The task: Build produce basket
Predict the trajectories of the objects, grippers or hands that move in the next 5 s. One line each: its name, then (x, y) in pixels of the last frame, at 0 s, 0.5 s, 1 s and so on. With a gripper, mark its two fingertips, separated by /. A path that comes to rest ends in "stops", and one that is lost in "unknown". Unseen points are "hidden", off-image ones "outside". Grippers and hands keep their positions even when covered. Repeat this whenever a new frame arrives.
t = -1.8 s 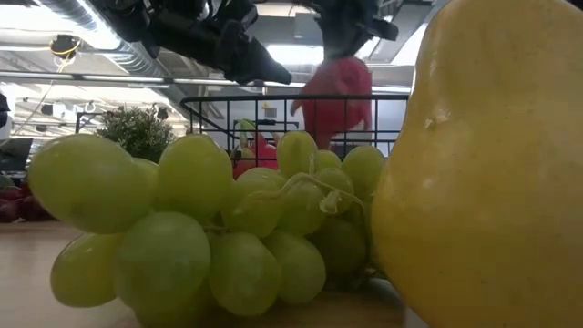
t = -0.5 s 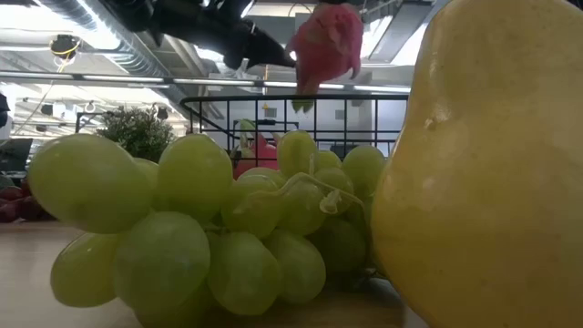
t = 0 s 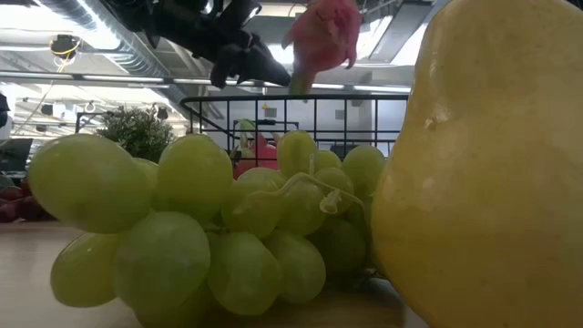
pink dragon fruit: (323, 38) (324, 39) (324, 39) (324, 38) (322, 38) (320, 35) (320, 32) (322, 32) (319, 53) (299, 97) (293, 117)
robot's left gripper: (290, 76)/(289, 79) (287, 77)/(287, 81) (291, 69)/(290, 73) (290, 72)/(289, 77) (290, 73)/(289, 77) (292, 70)/(291, 74) (295, 78)/(293, 82) (294, 80)/(294, 80) (292, 85)/(292, 85) (291, 88)/(291, 89) (299, 86)/(299, 86)
robot's right gripper: (318, 1)/(318, 1) (319, 2)/(319, 2) (319, 3)/(319, 3) (319, 3)/(319, 3) outside outside outside outside outside outside/(310, 2) outside

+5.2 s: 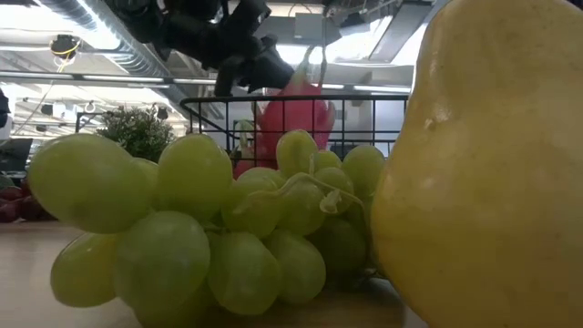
pink dragon fruit: (296, 118) (309, 122) (321, 133) (324, 150) (321, 156) (319, 162) stops
robot's left gripper: (304, 85)/(304, 85) (314, 87)/(314, 87) (318, 113)/(318, 113) (313, 120)/(313, 120) (308, 120)/(309, 124) (305, 107)/(306, 111) (299, 90)/(300, 94) (252, 77)/(254, 79) (185, 103)/(188, 101) (110, 125)/(118, 121) (52, 133)/(64, 132)
robot's right gripper: outside outside outside outside outside outside (340, 7)/(344, 15) (360, 25)/(365, 30) (378, 10)/(384, 20) (397, 29)/(401, 40) (400, 10)/(400, 26)

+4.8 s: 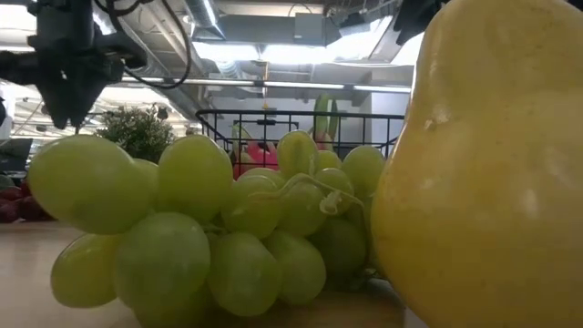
bunch of red grapes: (36, 202) (36, 202) (36, 202) (36, 202) (39, 198) hidden hidden (237, 66) (291, 81) (322, 76) (359, 67)
robot's left gripper: (65, 126)/(76, 124) (46, 160)/(57, 161) (55, 181)/(65, 182) (52, 200)/(62, 203) (62, 205)/(63, 205) (89, 169)/(89, 169) (169, 77)/(169, 77) (247, 41)/(247, 41) (287, 82)/(287, 82) (320, 48)/(320, 48) (352, 54)/(352, 54)
robot's right gripper: (397, 21)/(399, 34) (400, 10)/(399, 25) (396, 8)/(396, 23) stops

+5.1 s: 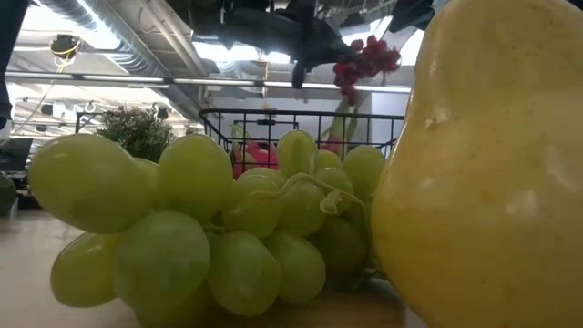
pink dragon fruit: (327, 163) (344, 168) stops
bunch of red grapes: (364, 66) (351, 88) (345, 121) (342, 150) (339, 160) hidden hidden hidden hidden hidden hidden
robot's left gripper: (355, 52)/(355, 51) (347, 60)/(347, 60) (335, 117)/(335, 117) (335, 140)/(335, 140) (330, 146)/(330, 146) (327, 131)/(330, 129) (272, 76)/(274, 71) (196, 45)/(196, 38) (153, 17)/(150, 6) stops
robot's right gripper: (395, 7)/(392, 21) (395, 7)/(392, 21) (395, 7)/(392, 21) (394, 7)/(391, 21) (394, 7)/(391, 21) (395, 5)/(392, 19) outside outside outside outside outside

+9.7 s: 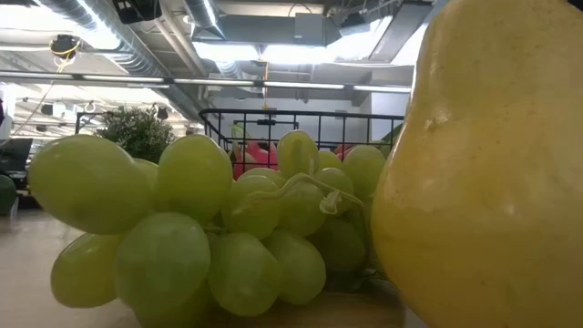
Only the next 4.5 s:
orange-yellow fruit: hidden hidden hidden hidden hidden hidden (390, 42) (322, 65) (301, 111) (299, 145)
robot's left gripper: (153, 15)/(150, 4) (153, 15)/(150, 4) (153, 15)/(150, 4) (153, 15)/(150, 4) (153, 15)/(150, 4) (153, 15)/(150, 5) (153, 15)/(150, 4) (184, 8)/outside outside outside
robot's right gripper: outside outside outside outside outside (516, 42)/(541, 66) (360, 26)/(381, 48) (302, 41)/(318, 60) (281, 102)/(295, 115) (282, 146)/(294, 156)

